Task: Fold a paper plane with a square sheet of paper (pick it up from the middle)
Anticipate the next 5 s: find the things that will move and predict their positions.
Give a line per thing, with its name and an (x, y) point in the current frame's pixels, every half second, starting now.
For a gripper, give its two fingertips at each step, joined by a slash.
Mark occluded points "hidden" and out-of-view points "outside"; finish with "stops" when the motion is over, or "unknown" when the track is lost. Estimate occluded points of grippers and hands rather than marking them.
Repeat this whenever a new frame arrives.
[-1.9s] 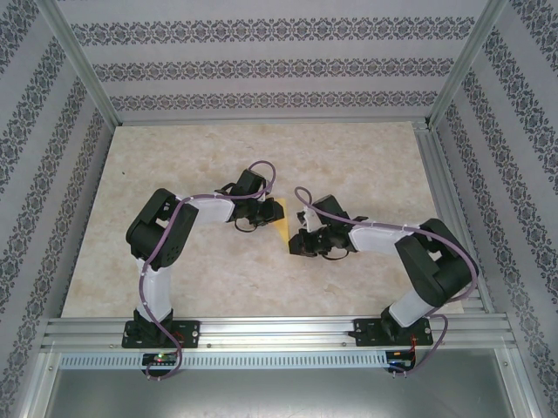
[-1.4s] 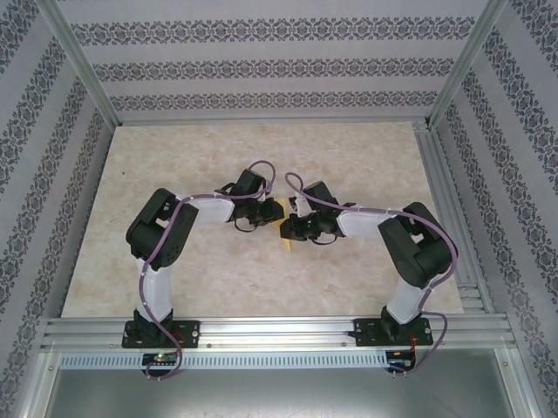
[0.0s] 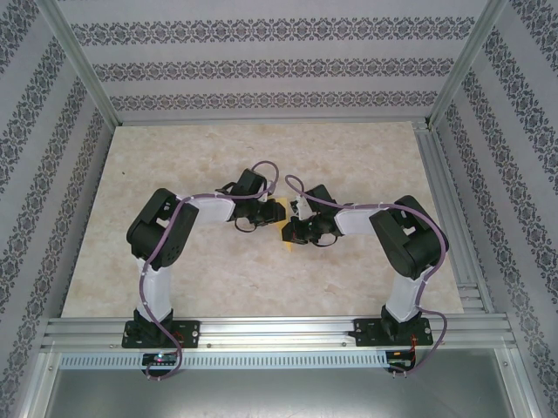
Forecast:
yellow paper plane: (280, 218) (280, 218) (280, 218) (280, 218) (283, 219) (283, 219) (284, 219) (285, 220) (293, 219) (308, 209) (294, 218)
robot's left gripper: (279, 219)/(284, 218) (276, 214)/(281, 213) (269, 205)/(274, 203) (264, 198)/(269, 197) (249, 188)/(256, 186) (243, 192)/(259, 188) (268, 223)/(285, 220) (275, 222)/(278, 221) (291, 208)/(291, 208) (298, 206)/(298, 206) (284, 218)/(285, 218)
robot's right gripper: (282, 241)/(282, 241) (282, 241)/(283, 241) (282, 242)/(283, 242) (282, 242)/(283, 242) (284, 241)/(289, 242) (303, 195)/(320, 199) (324, 200)/(345, 208) (324, 201)/(345, 209) (324, 197)/(344, 205) (322, 199)/(339, 206) (303, 217)/(316, 220)

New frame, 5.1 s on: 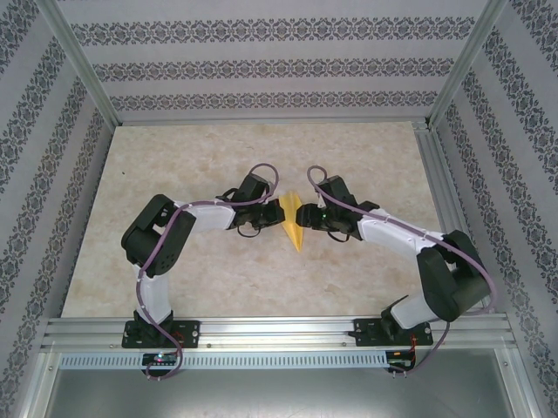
yellow paper plane: (292, 218) (293, 218) (292, 219) (293, 219) (292, 215) (279, 194) (280, 191) (280, 188) stops
robot's left gripper: (283, 218)/(283, 218) (283, 218)/(283, 218) (282, 218)/(285, 217) (266, 218)/(273, 214) (232, 211)/(249, 202) (197, 219)/(224, 205) (194, 222)/(221, 209) (194, 222)/(221, 209) (188, 218)/(216, 205) (155, 199)/(186, 187) (141, 212)/(172, 203)
robot's right gripper: (299, 218)/(312, 221) (291, 225)/(300, 225) (293, 227)/(299, 228) (293, 228)/(299, 227) (297, 224)/(298, 224) (279, 198)/(281, 198) (281, 197)/(284, 196) (279, 197)/(284, 196) (274, 171)/(293, 170) (349, 156)/(382, 163) (392, 195)/(422, 207)

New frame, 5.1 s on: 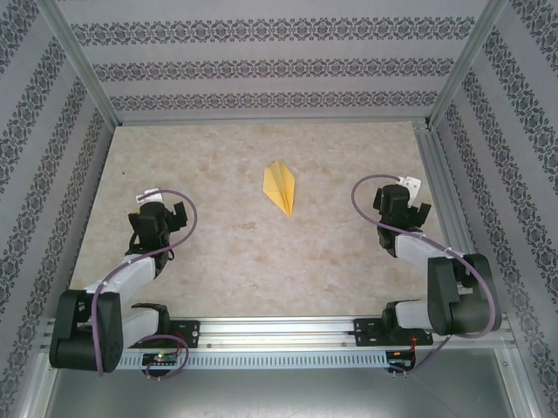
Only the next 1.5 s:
robot's left gripper: (143, 212)/(174, 205) (158, 198)/(188, 196) (167, 194)/(197, 195) (168, 193)/(198, 194)
robot's right gripper: (388, 192)/(419, 203) (375, 181)/(405, 187) (370, 181)/(400, 184) (370, 181)/(400, 184)

